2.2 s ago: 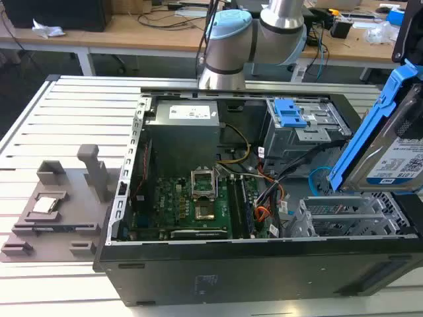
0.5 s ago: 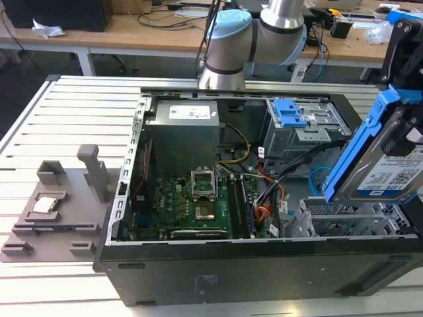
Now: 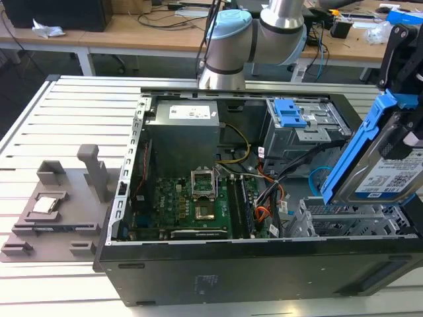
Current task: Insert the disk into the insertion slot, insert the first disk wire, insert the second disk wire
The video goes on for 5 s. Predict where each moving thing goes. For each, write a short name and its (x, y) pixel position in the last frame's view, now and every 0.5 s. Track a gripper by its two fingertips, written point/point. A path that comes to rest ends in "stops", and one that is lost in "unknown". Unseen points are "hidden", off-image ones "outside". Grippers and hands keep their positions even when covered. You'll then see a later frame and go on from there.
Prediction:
hard disk in blue caddy: (395, 153) (392, 157) (389, 160) (387, 159) (385, 157) (384, 156) (382, 157) (378, 161) (375, 164) (371, 168) (367, 173)
gripper: (380, 134)/(393, 151) (377, 138)/(390, 155) (375, 142)/(387, 159) (374, 143)/(385, 160) (370, 137)/(381, 154) (369, 137)/(380, 153) (367, 139)/(378, 155) (365, 143)/(375, 159) (362, 148)/(372, 164) (357, 149)/(367, 165) (354, 155)/(363, 171)

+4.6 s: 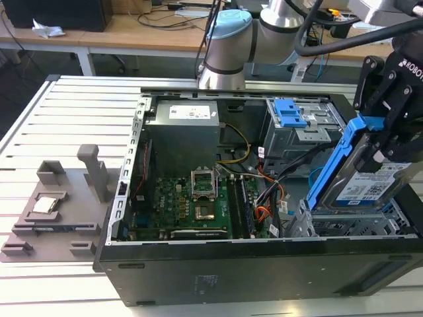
hard disk in blue caddy: (371, 168) (366, 175) (362, 181) (359, 184) (357, 187) (355, 190) (352, 194) (345, 205) (337, 216) (332, 223) (332, 223)
gripper: (357, 150)/(367, 166) (353, 156)/(362, 172) (349, 162)/(358, 177) (347, 165)/(355, 181) (345, 169)/(353, 185) (342, 173)/(350, 189) (341, 174)/(349, 190) (340, 172)/(351, 192) (341, 172)/(350, 192) (345, 182)/(345, 182) (345, 182)/(345, 182)

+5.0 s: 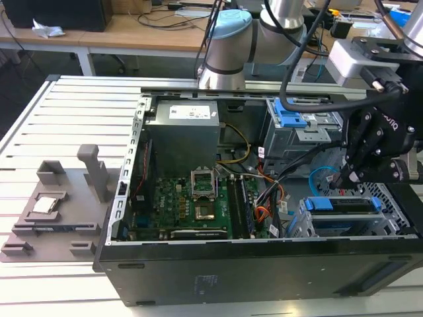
gripper: (345, 182)/(345, 182) (357, 182)/(357, 182) (359, 183)/(359, 184) (356, 189)/(356, 189) (356, 192)/(356, 192) (362, 190)/(362, 190) (362, 190)/(362, 190) (362, 190)/(362, 190) (363, 190)/(363, 190) (370, 184)/(370, 184) (366, 176)/(366, 176)

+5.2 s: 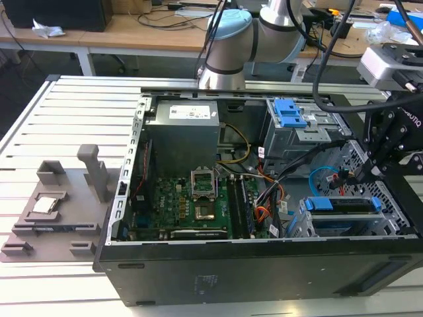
red and orange power wire with black plug: (338, 184) (338, 184) (338, 184) (338, 184) (338, 184) (338, 183) (339, 182) (343, 184) (347, 186) stops
gripper: (366, 176)/(366, 176) (363, 171)/(369, 181) (360, 165)/(368, 179) (356, 164)/(363, 177) (356, 167)/(364, 180) (357, 171)/(361, 177) (358, 172)/(360, 176) (363, 180)/(365, 183) (366, 186)/(369, 189) stops

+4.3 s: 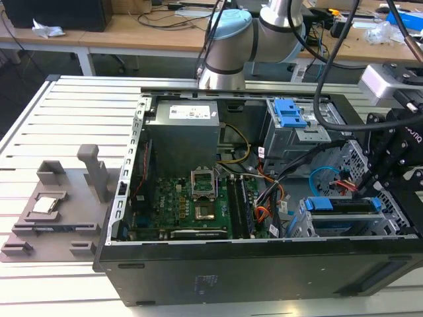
gripper: (367, 187)/(369, 190) (367, 188)/(369, 191) (366, 189)/(368, 193) (365, 189)/(367, 192) (362, 188)/(364, 192) (362, 189)/(364, 192) (364, 190)/(366, 193) (364, 191)/(366, 195) (364, 193)/(366, 196) stops

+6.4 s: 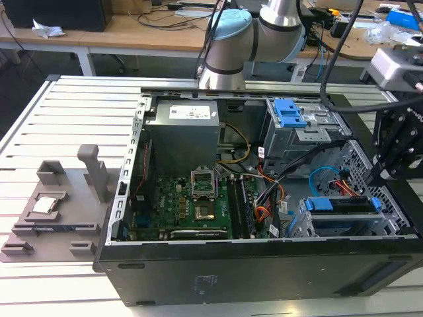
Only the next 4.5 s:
gripper: (376, 178)/(376, 178) (378, 175)/(378, 176) (378, 175)/(378, 176) (378, 175)/(378, 176) (374, 169)/(381, 180) (369, 165)/(375, 176) (363, 165)/(369, 176) (359, 165)/(365, 175) (352, 165)/(358, 175) (347, 158)/(354, 168)

